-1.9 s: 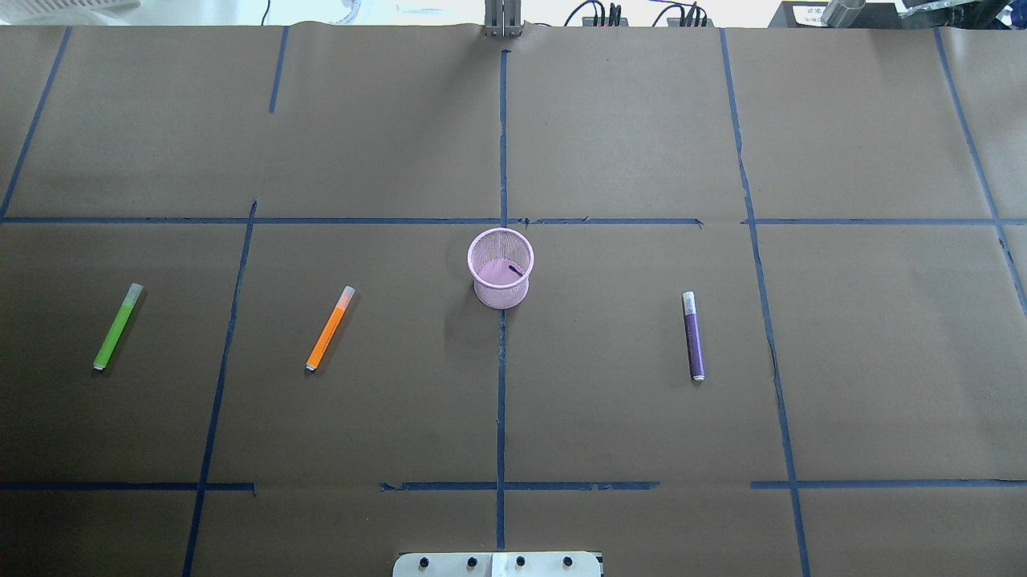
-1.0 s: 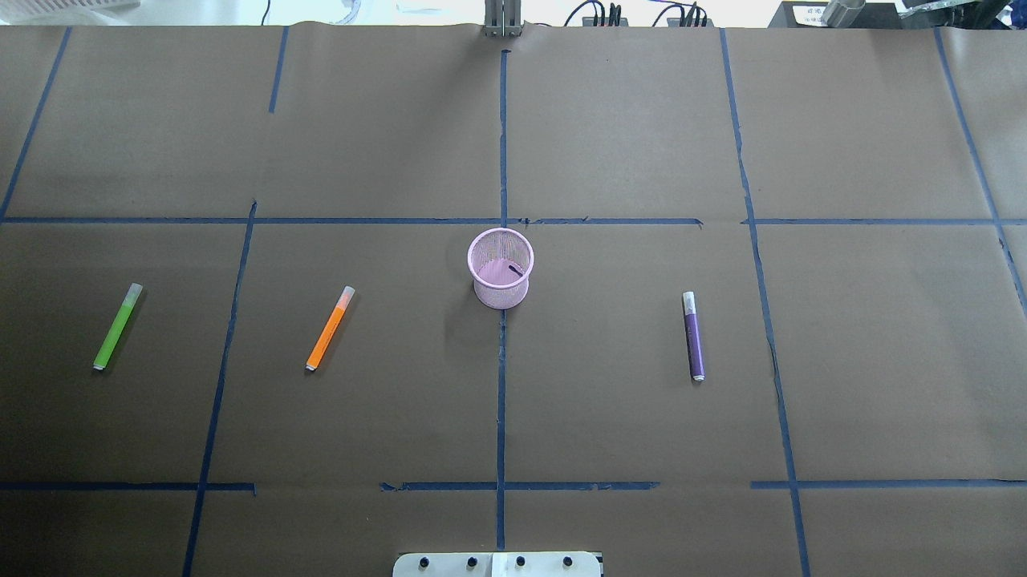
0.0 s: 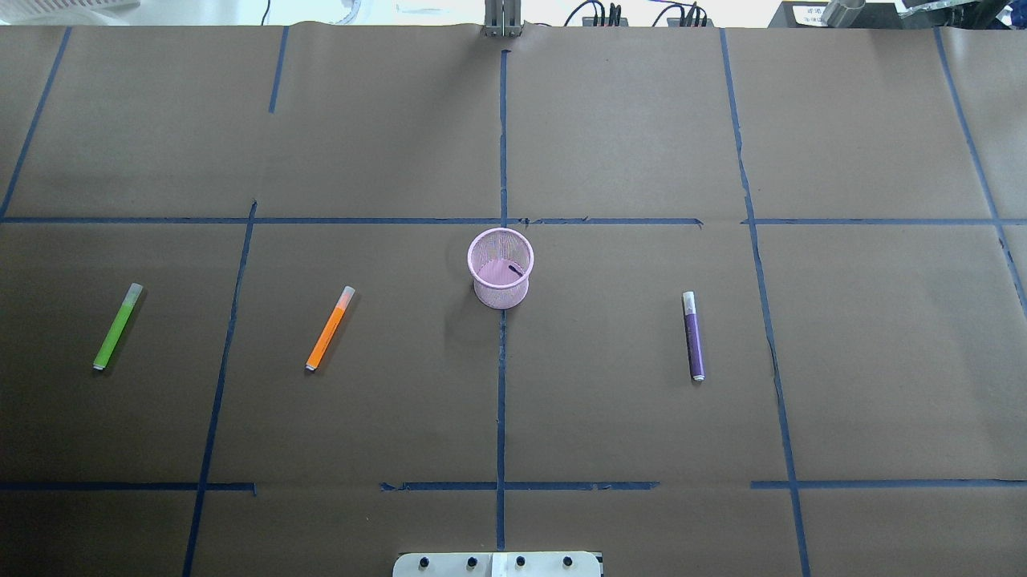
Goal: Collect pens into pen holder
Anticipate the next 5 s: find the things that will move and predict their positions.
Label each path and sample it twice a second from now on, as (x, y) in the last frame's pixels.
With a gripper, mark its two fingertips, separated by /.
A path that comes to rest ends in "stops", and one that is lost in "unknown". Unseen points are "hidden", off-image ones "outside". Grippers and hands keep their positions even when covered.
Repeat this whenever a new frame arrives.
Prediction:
robot's left gripper: outside outside (11, 212)/(65, 229) (36, 220)/(88, 239) (40, 220)/(91, 240) (43, 218)/(94, 237) (55, 228)/(106, 247) (82, 252)/(130, 270) (104, 270)/(150, 288) (106, 275)/(152, 294) (110, 278)/(151, 295)

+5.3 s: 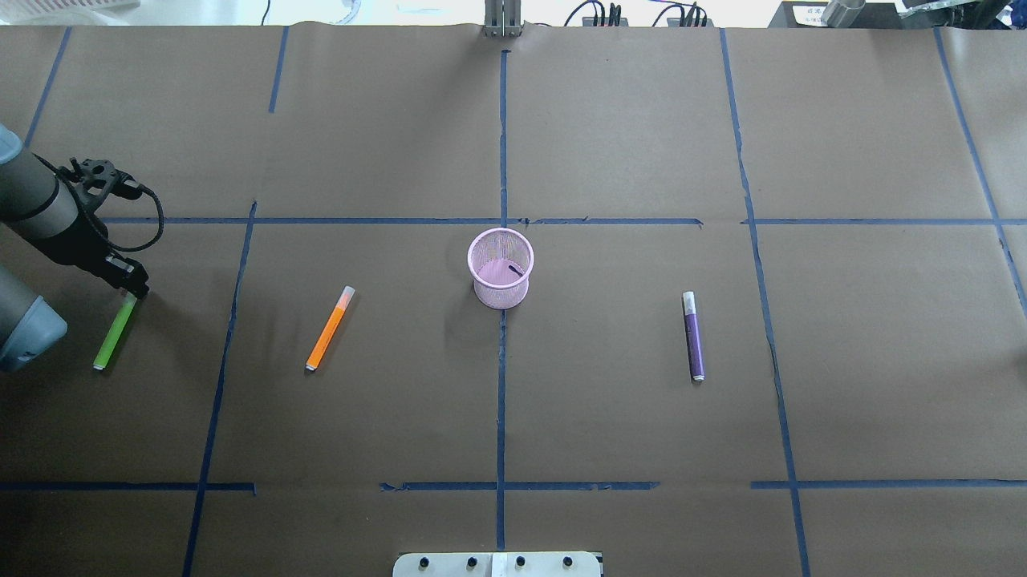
green pen: (117, 327) (109, 324) (111, 311) (130, 263) (198, 224) (292, 204) (387, 184) (499, 198) (512, 209) (510, 226) (506, 244)
robot's left gripper: (120, 283)/(147, 294) (131, 287)/(139, 290) (135, 279)/(143, 283) (140, 226)/(148, 229) (213, 148)/(221, 151) (307, 103)/(316, 106) (428, 133)/(437, 135) (505, 145)/(515, 146) (507, 163)/(516, 164) (506, 193)/(515, 195) (501, 200)/(511, 202)

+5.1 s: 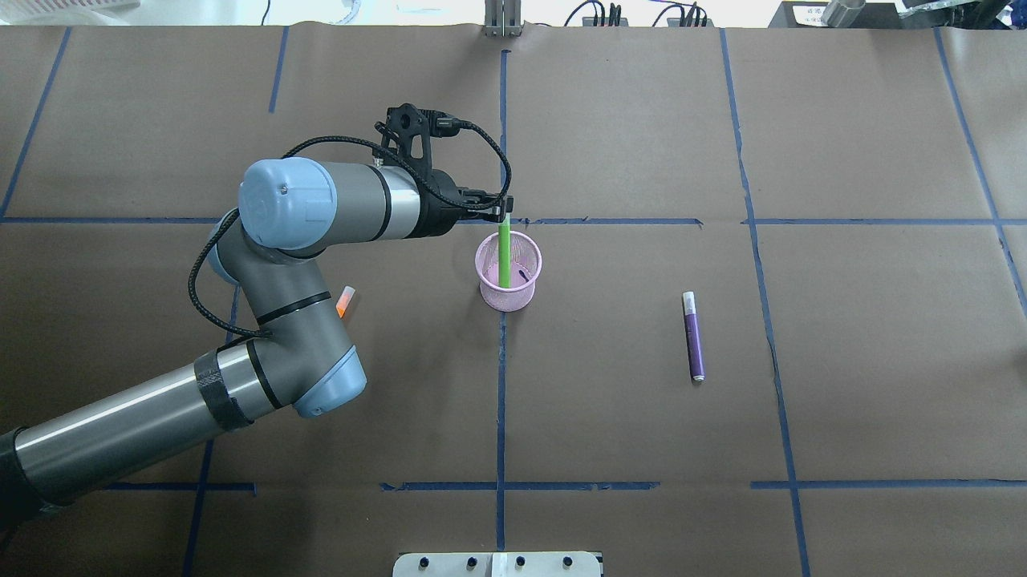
yellow pen: hidden hidden hidden hidden hidden hidden hidden hidden (987, 172) (879, 163) (844, 168)
robot's left gripper: (498, 200)/(513, 203) (469, 185)/(520, 193) (405, 142)/(459, 143) (329, 121)/(383, 116) (316, 124)/(371, 120) (312, 128)/(368, 124) (292, 165)/(346, 173) (293, 236)/(344, 260) (303, 292)/(353, 321) (308, 304)/(357, 332) (311, 304)/(359, 330)
robot's right gripper: outside outside outside outside outside outside outside outside (942, 159)/(952, 155) (854, 156)/(864, 152) (815, 162)/(824, 158)

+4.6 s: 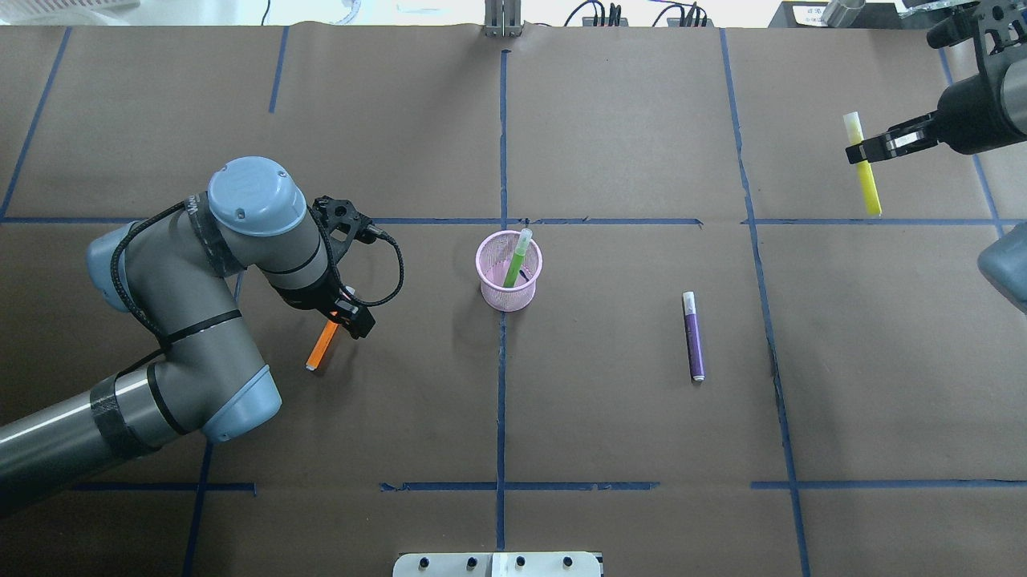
yellow pen: (863, 163) (838, 170) (681, 165) (558, 180) (504, 177) (488, 186) (498, 219) (502, 234) (504, 246) (505, 257) (505, 260)
robot's right gripper: (846, 157)/(855, 153) (795, 160)/(804, 156) (659, 156)/(670, 151) (542, 170)/(554, 165) (487, 166)/(500, 162) (475, 176)/(487, 172) (489, 211)/(501, 207) (490, 225)/(501, 221) (479, 223)/(519, 212) (475, 221)/(535, 206) (529, 218)/(591, 206)

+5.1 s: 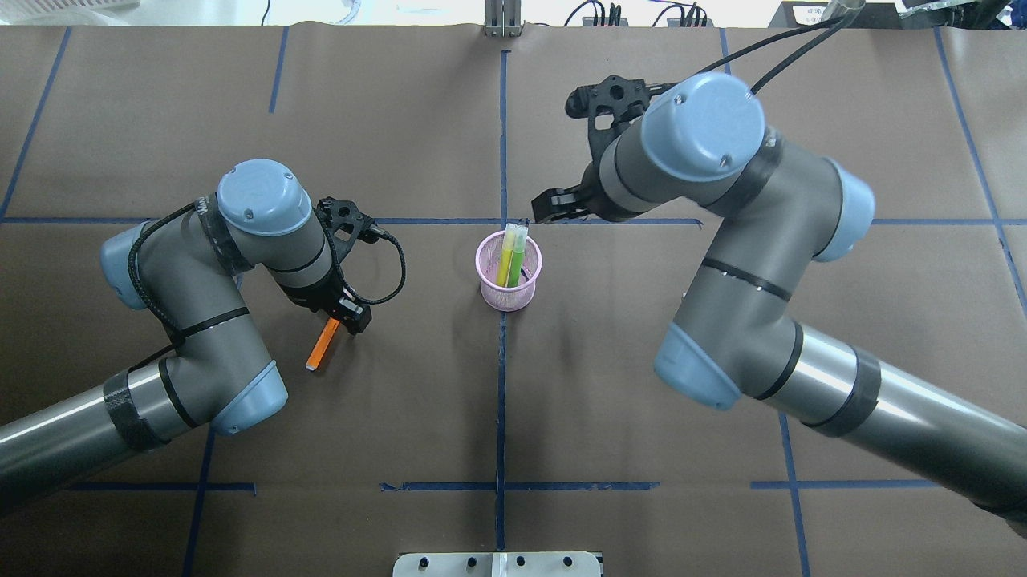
orange pen: (331, 329) (331, 329) (329, 316) (329, 249) (353, 208) (379, 170) (394, 149) (409, 143) (470, 137) (501, 155) (505, 200)
robot's left gripper: (318, 306)/(357, 327) (328, 310)/(347, 321) (333, 303)/(342, 308) (334, 241)/(344, 245) (361, 173)/(372, 176) (385, 145)/(396, 147) (396, 129)/(408, 131) (411, 115)/(423, 117) (471, 120)/(483, 121) (500, 139)/(510, 141) (504, 193)/(514, 195)
robot's right gripper: (548, 216)/(610, 205) (603, 207)/(665, 198) (618, 217)/(681, 208) (631, 252)/(692, 243) (653, 277)/(713, 270) (678, 288)/(738, 285) (663, 309)/(721, 308) (661, 322)/(718, 321) stops

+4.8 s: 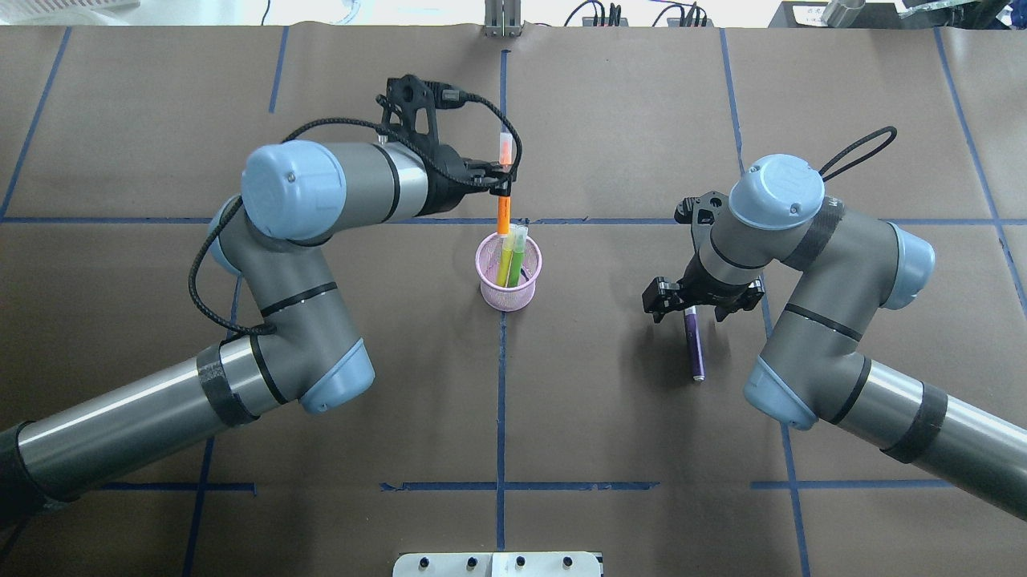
orange pen: (505, 184) (505, 220) (504, 233) (504, 246) (504, 258) stops
purple pen: (693, 337) (693, 337) (693, 337) (693, 337) (693, 337) (693, 337) (692, 337) (689, 333) (693, 312) (694, 267) (695, 213)
robot's left gripper: (503, 173)/(513, 175) (504, 206)/(514, 209) (503, 211)/(513, 213) (488, 209)/(527, 216) (476, 199)/(528, 207) (443, 167)/(498, 172) (368, 134)/(425, 132) (267, 80)/(323, 70) (140, 52)/(191, 44) outside/(49, 62) outside
robot's right gripper: (657, 319)/(713, 317) (657, 318)/(713, 317) (657, 317)/(714, 316) (657, 315)/(714, 314) (658, 314)/(711, 315) (663, 316)/(704, 317) (677, 318)/(689, 318) (679, 318)/(690, 318) (683, 289)/(694, 290) (687, 247)/(698, 247) (689, 191)/(701, 191)

